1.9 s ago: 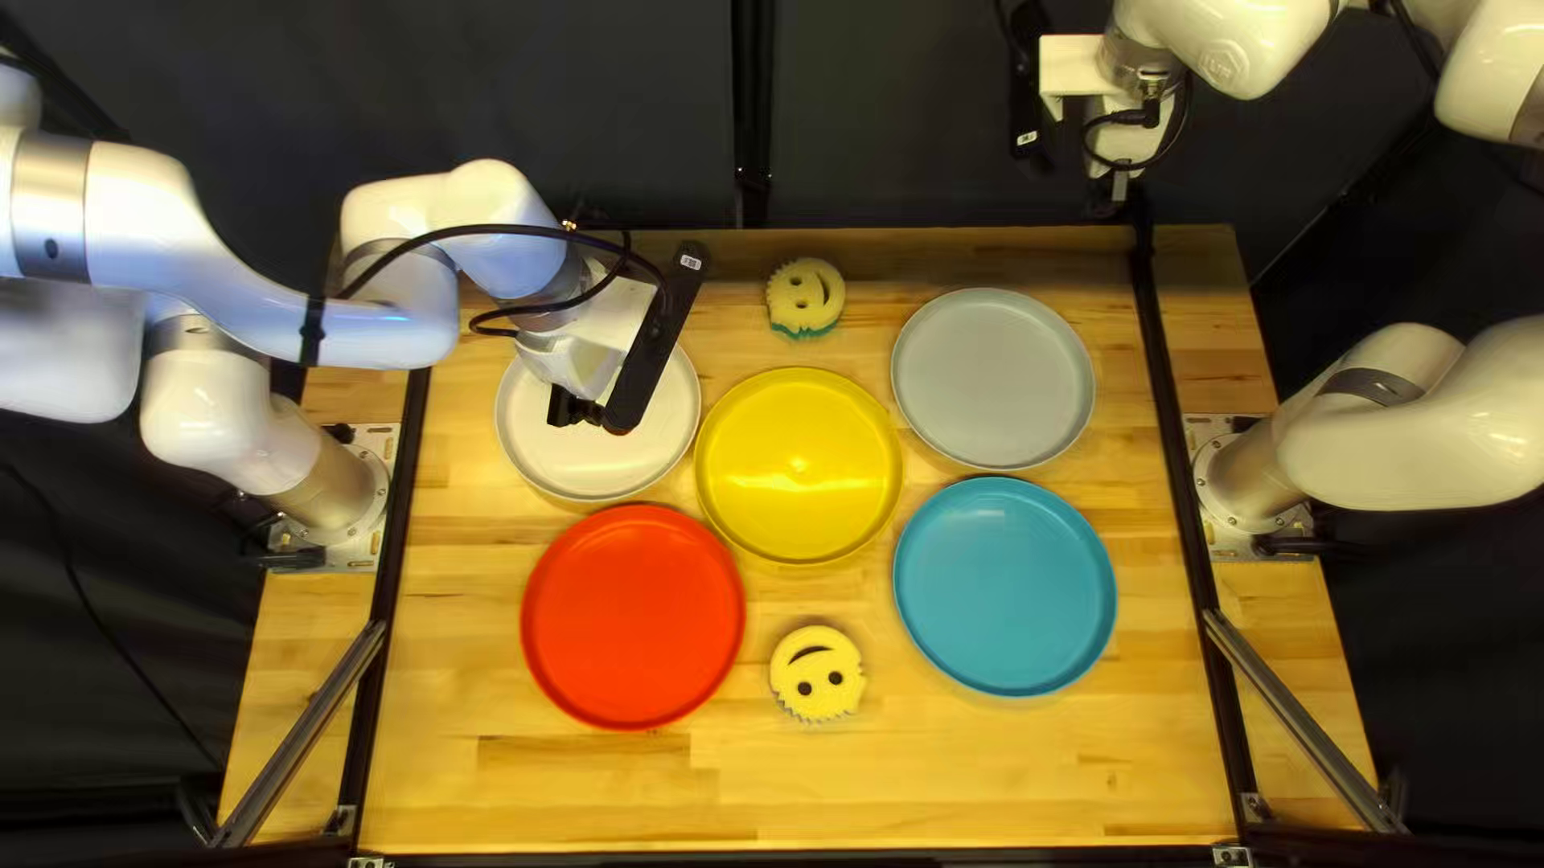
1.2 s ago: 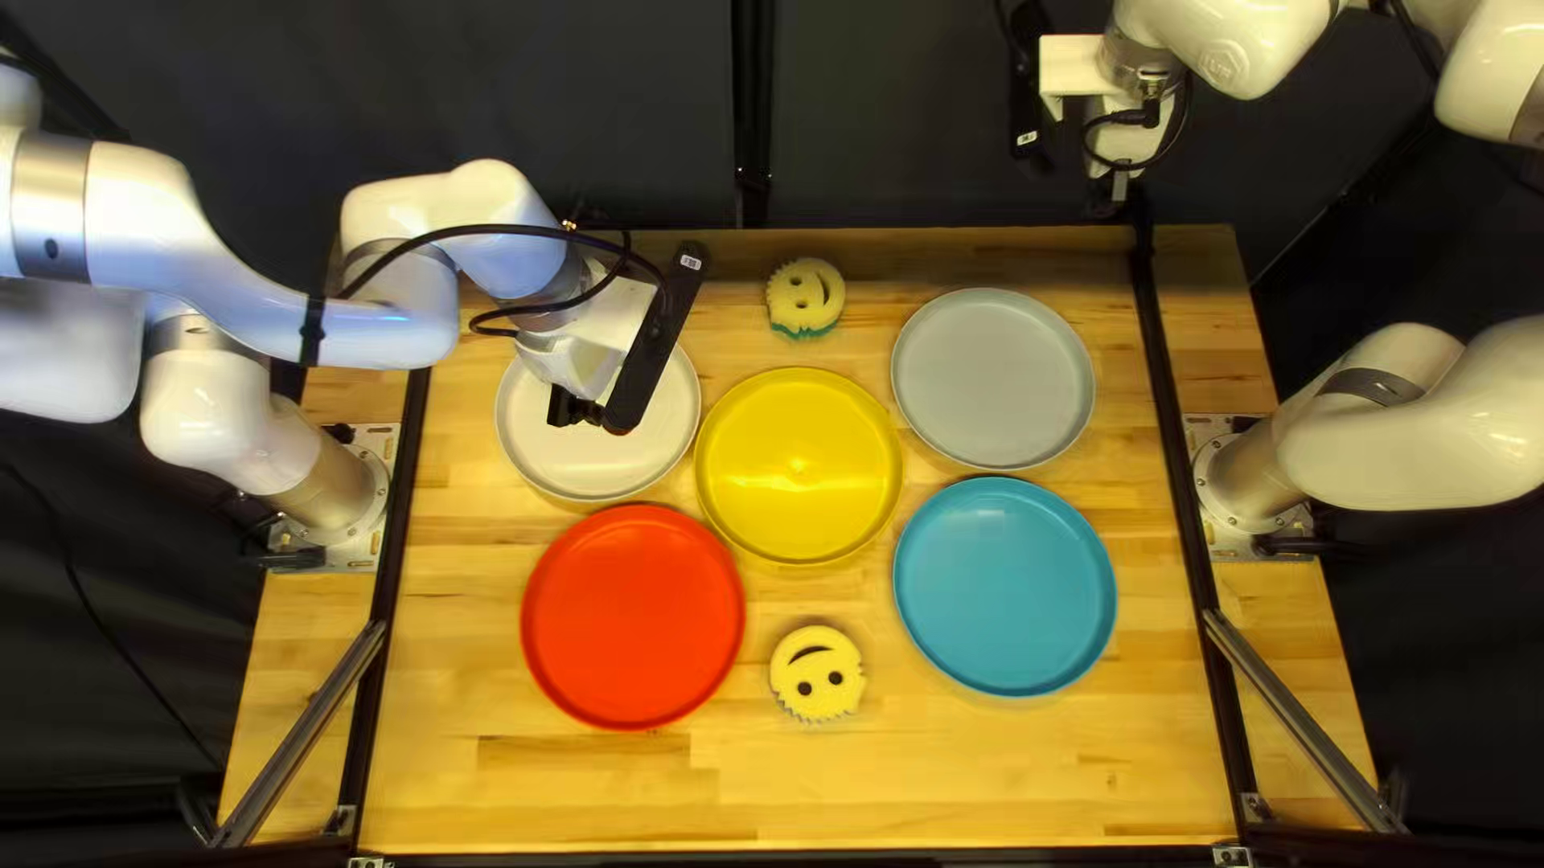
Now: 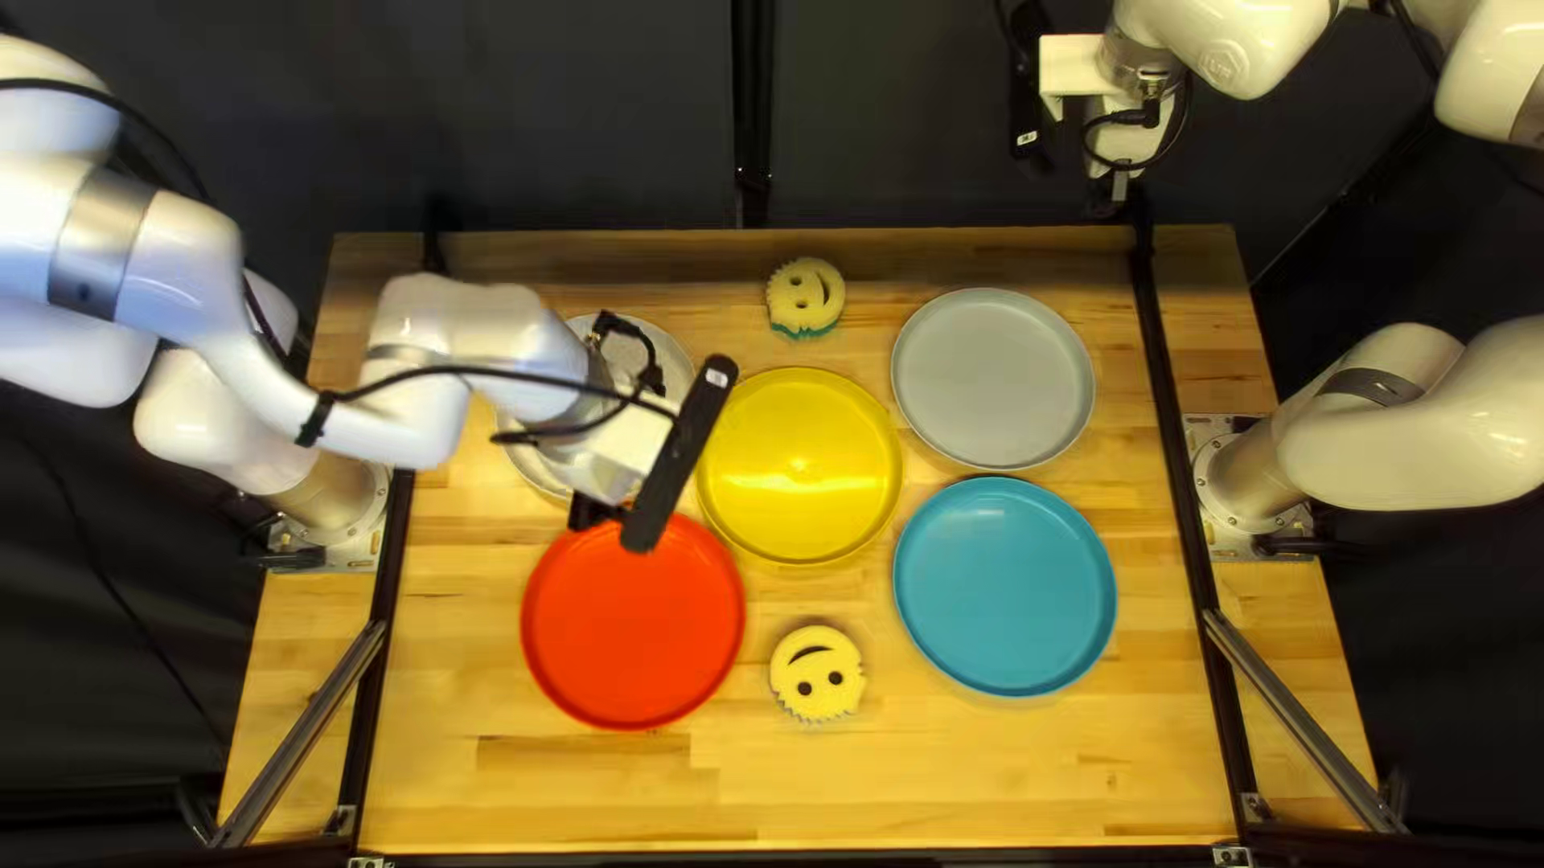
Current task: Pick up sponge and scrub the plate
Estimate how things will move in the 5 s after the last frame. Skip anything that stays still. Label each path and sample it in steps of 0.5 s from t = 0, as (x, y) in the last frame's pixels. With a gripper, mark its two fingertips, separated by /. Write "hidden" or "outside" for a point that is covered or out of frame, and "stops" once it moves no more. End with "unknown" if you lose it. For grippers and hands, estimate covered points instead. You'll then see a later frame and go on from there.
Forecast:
robot's left gripper: (660, 432)/(619, 510) (694, 480)/(648, 557) (724, 560)/(677, 641) (779, 638)/(731, 715) (804, 668)/(752, 740) (804, 658)/(752, 728) (805, 662)/(754, 730) (784, 697)/(784, 697) (783, 697)/(783, 697) (805, 659)/(753, 729) (813, 662)/(761, 731)

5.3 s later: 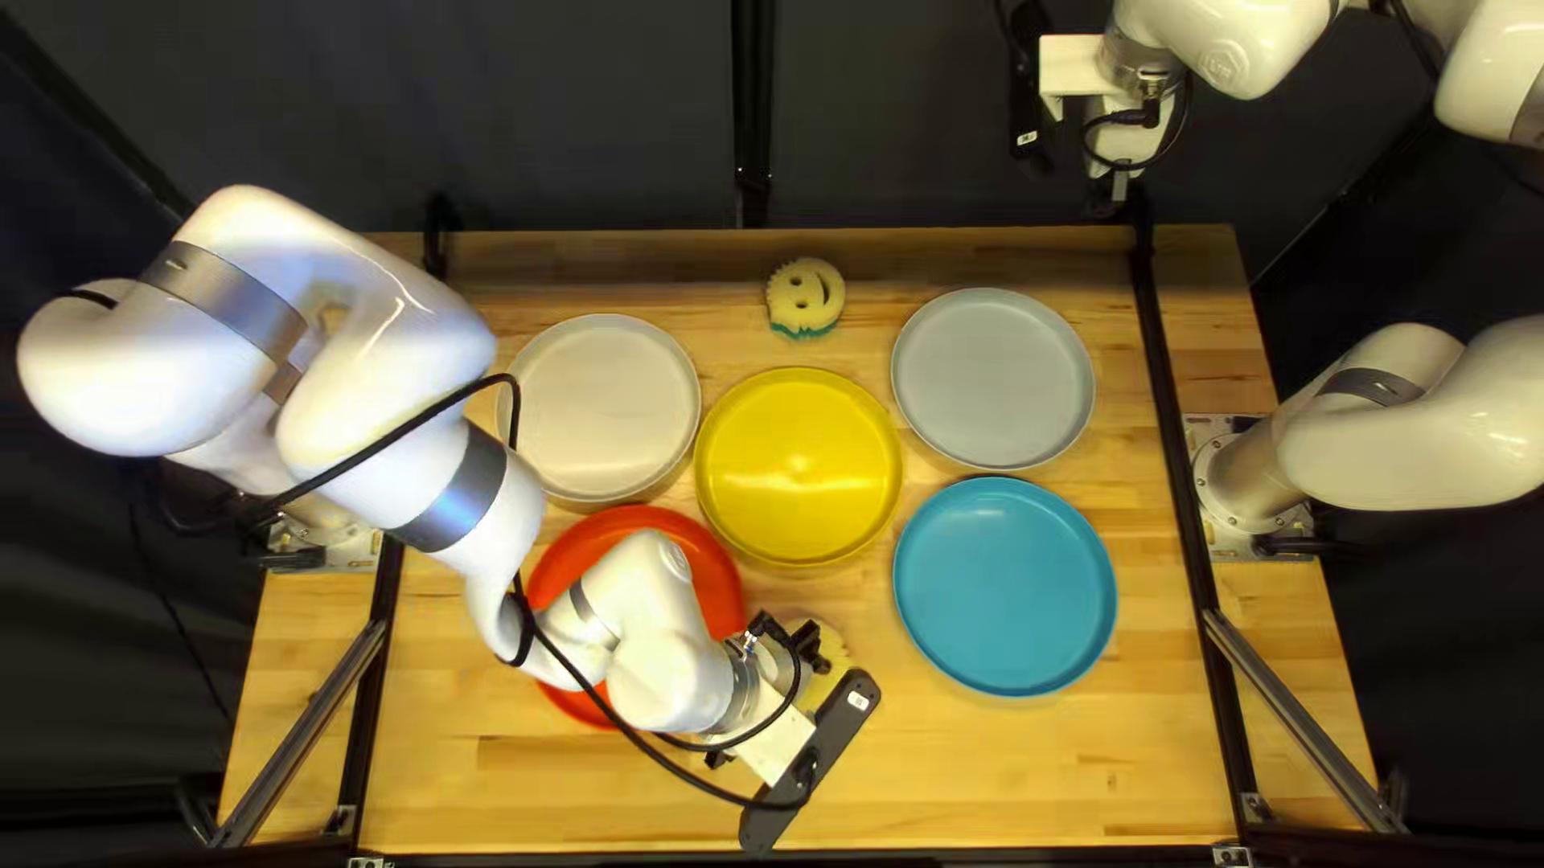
yellow smiley sponge: (811, 668) (806, 661) (796, 654) (749, 638) (679, 637) (666, 623) (668, 610) (665, 603) (648, 582) (635, 574) (636, 619)
robot's left gripper: (795, 687)/(783, 704) (787, 692)/(787, 692) (785, 685)/(785, 685) (735, 661)/(735, 661) (667, 665)/(667, 665) (655, 661)/(655, 661) (658, 605)/(658, 605) (664, 653)/(664, 653) (657, 649)/(657, 649) (626, 599)/(626, 599) (638, 663)/(638, 663)

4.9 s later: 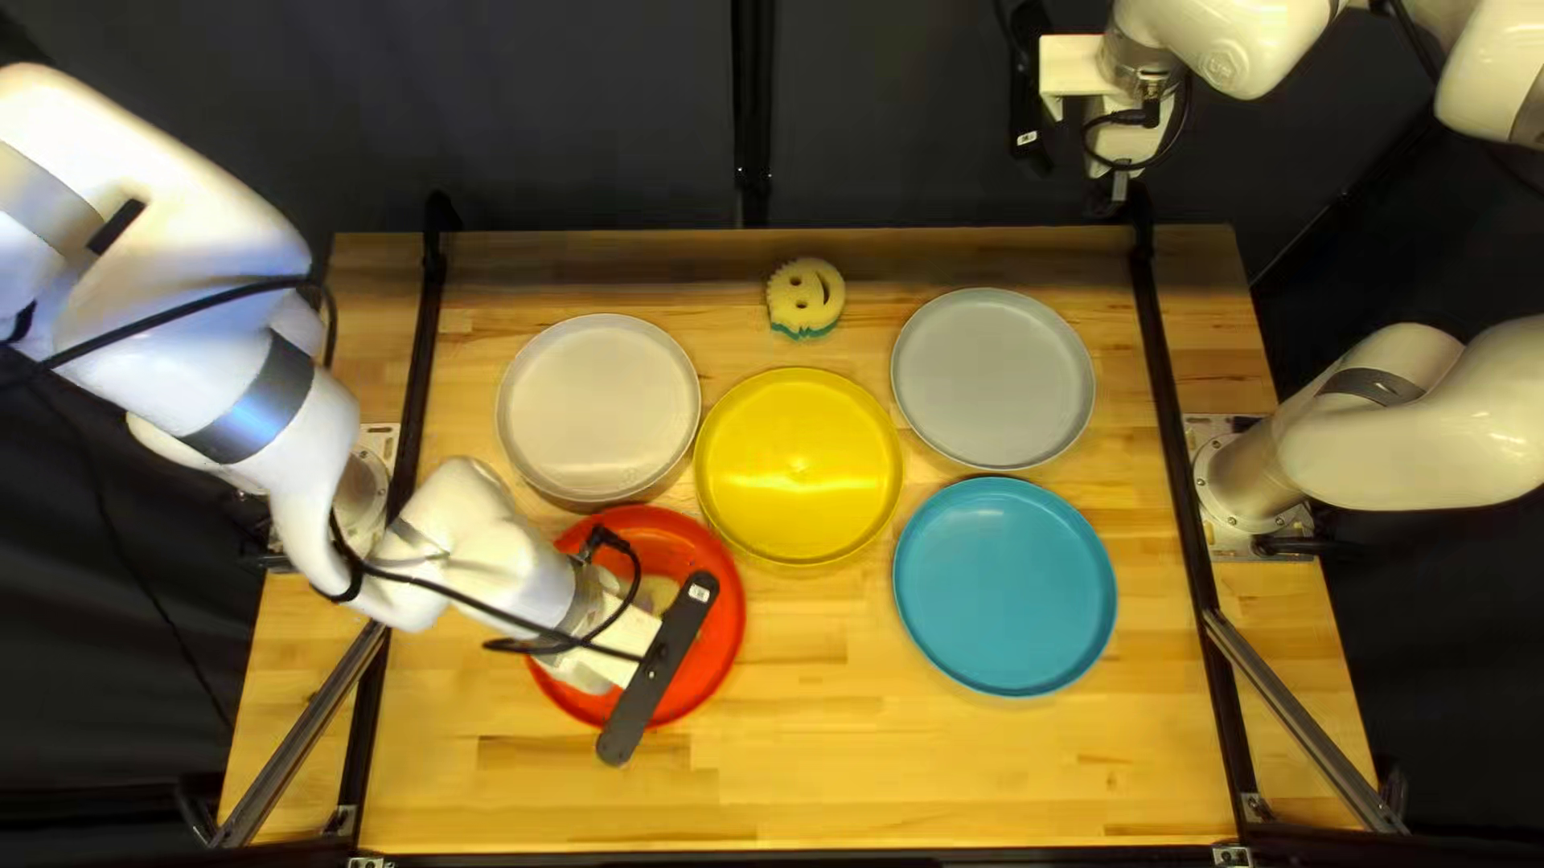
yellow smiley sponge: (639, 615) (620, 639) (616, 642) (612, 645) (615, 644) (623, 641) (629, 622) (632, 580) (673, 608) (668, 588) (662, 569)
robot's left gripper: (637, 651)/(637, 651) (618, 673)/(618, 673) (575, 643)/(575, 643) (611, 692)/(611, 692) (590, 648)/(590, 648) (591, 632)/(591, 632) (639, 697)/(639, 697) (624, 623)/(624, 623) (664, 642)/(664, 642) (661, 619)/(661, 619) (641, 592)/(641, 592)

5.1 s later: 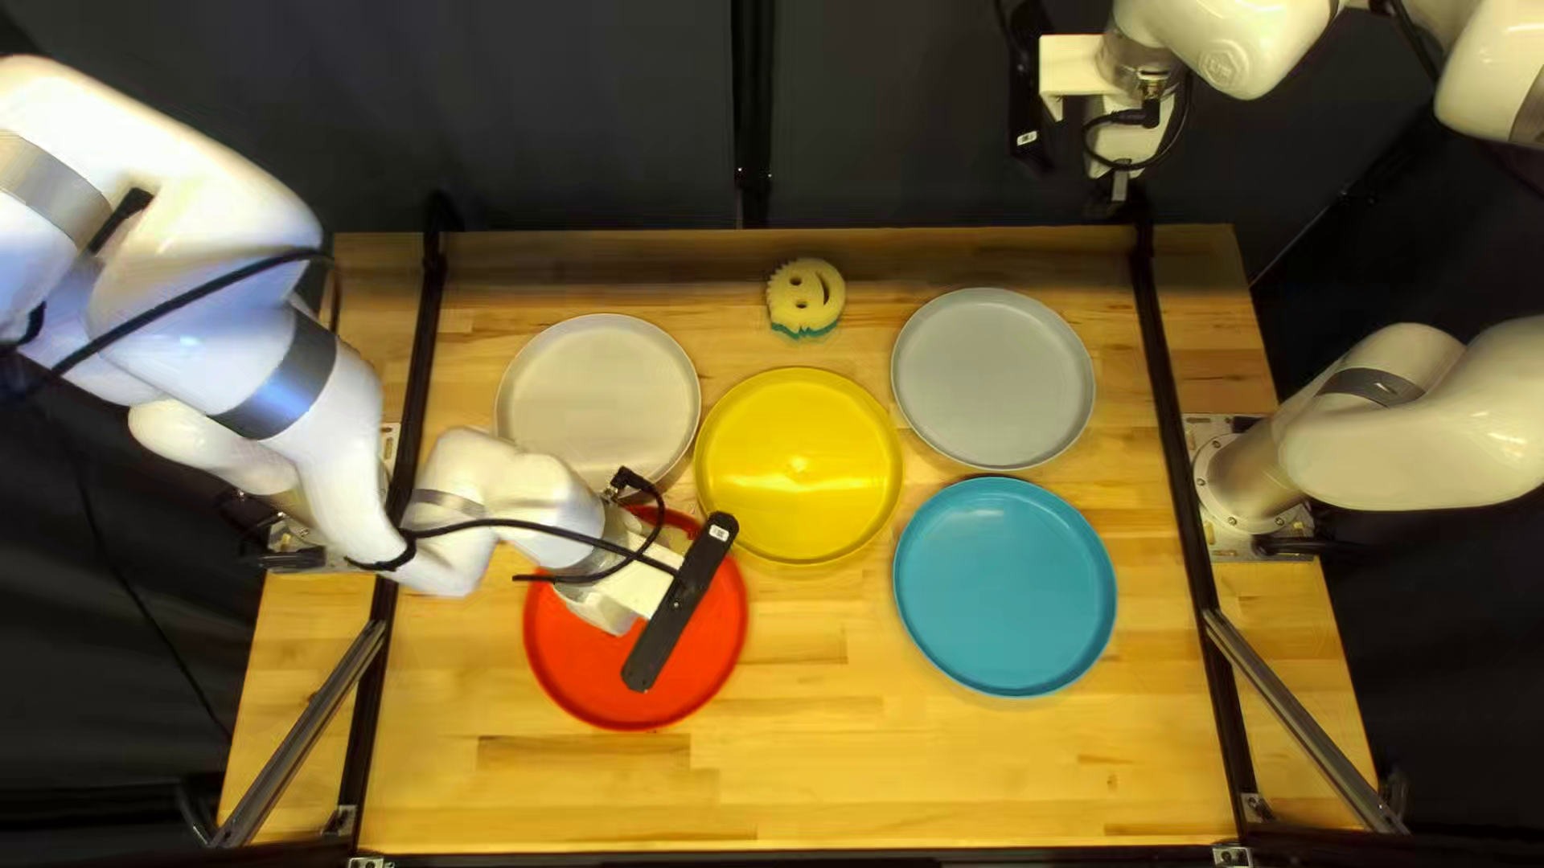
yellow smiley sponge: (661, 564) (669, 609) (645, 592) (640, 596) (649, 639) (608, 615) (601, 629) (607, 641) (592, 606) (592, 587) (607, 578)
robot's left gripper: (649, 603)/(649, 603) (679, 669)/(679, 669) (632, 622)/(632, 622) (632, 629)/(632, 629) (655, 689)/(655, 689) (598, 655)/(598, 655) (585, 662)/(585, 662) (613, 700)/(613, 700) (575, 639)/(575, 639) (598, 663)/(598, 663) (622, 668)/(622, 668)

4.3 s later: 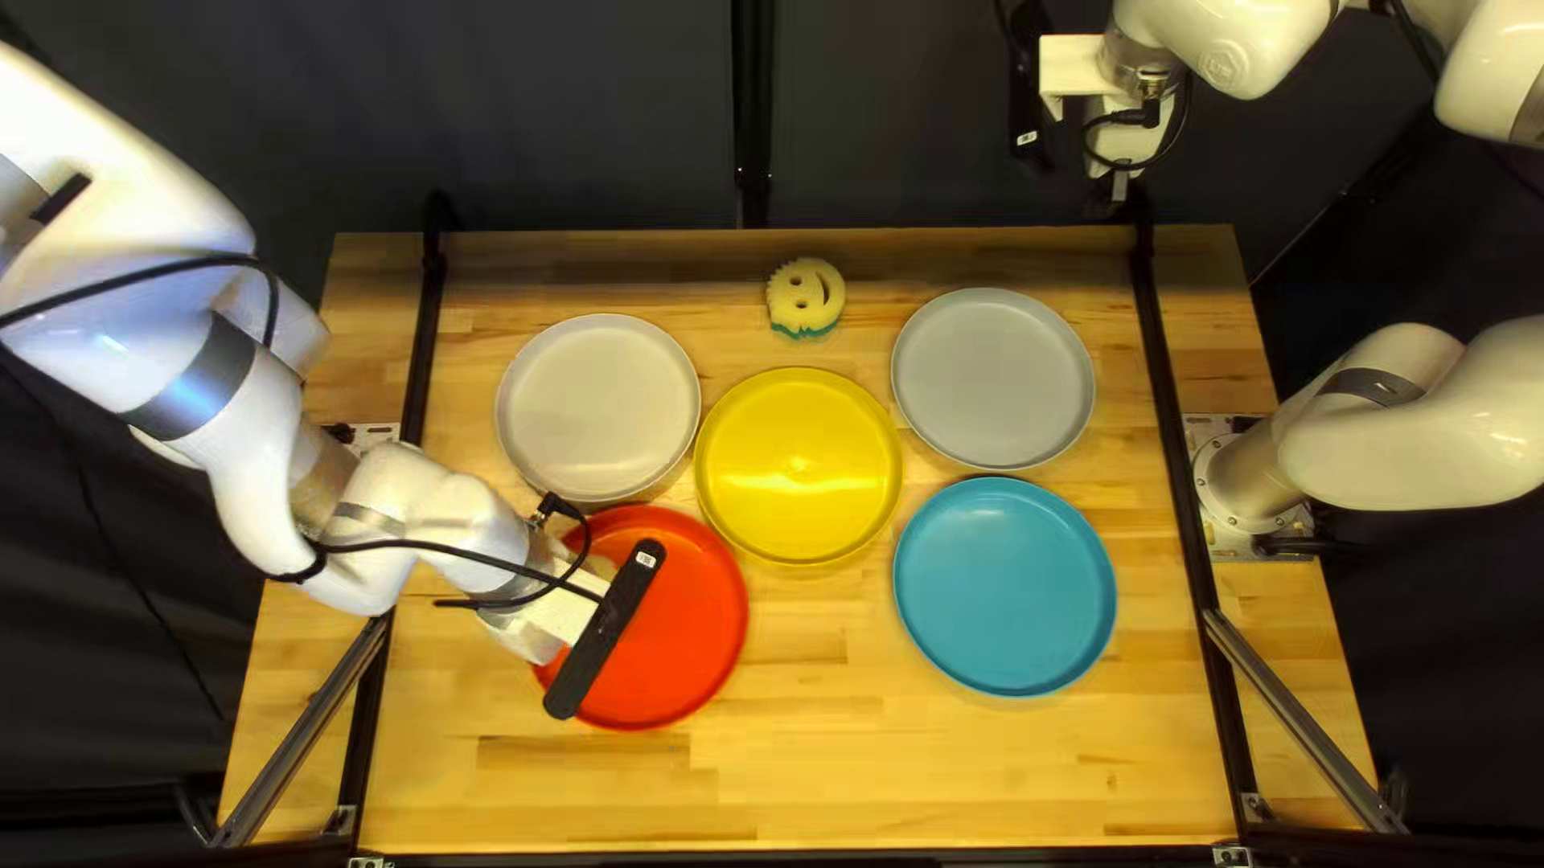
yellow smiley sponge: (586, 591) (600, 582) (614, 573) (640, 597) (674, 629) (670, 576) (678, 632) (654, 615) (620, 574) (626, 567) (633, 561)
robot's left gripper: (575, 633)/(575, 633) (625, 694)/(625, 694) (605, 620)/(605, 620) (631, 634)/(631, 634) (667, 670)/(667, 670) (656, 594)/(656, 594) (673, 671)/(673, 671) (634, 653)/(634, 653) (608, 612)/(608, 612) (648, 689)/(648, 689) (620, 615)/(620, 615)

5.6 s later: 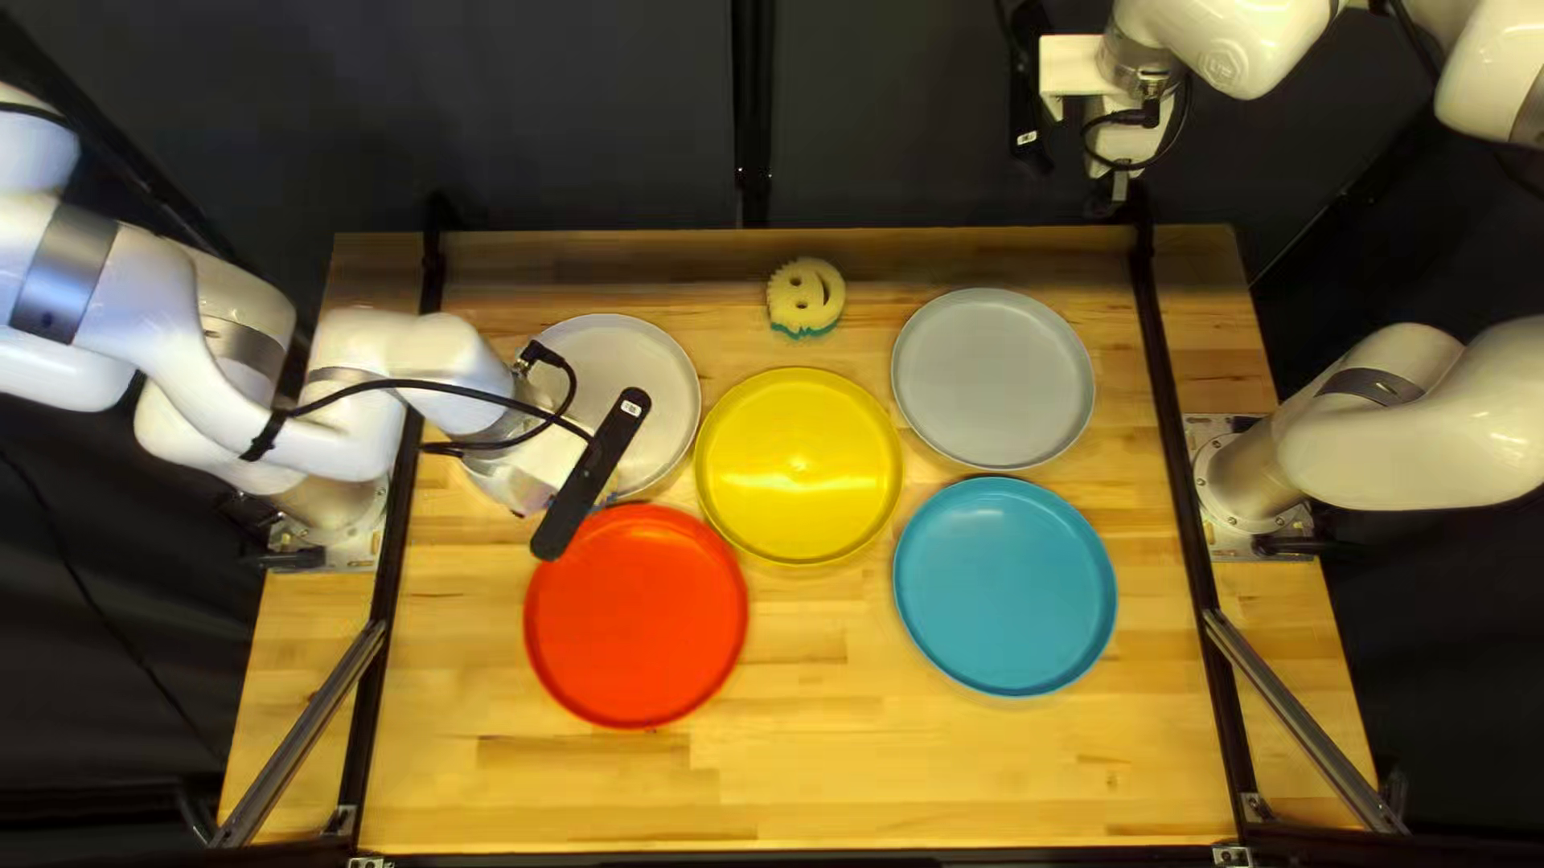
yellow smiley sponge: (579, 475) (570, 450) (560, 410) (585, 438) (581, 419) (581, 409) (618, 433) (640, 438) (653, 435) (628, 411) (591, 366)
robot's left gripper: (561, 493)/(561, 493) (550, 472)/(550, 472) (539, 433)/(539, 433) (568, 483)/(568, 483) (561, 441)/(561, 441) (558, 415)/(558, 415) (604, 468)/(604, 468) (607, 418)/(607, 418) (633, 440)/(633, 440) (614, 427)/(614, 427) (566, 392)/(566, 392)

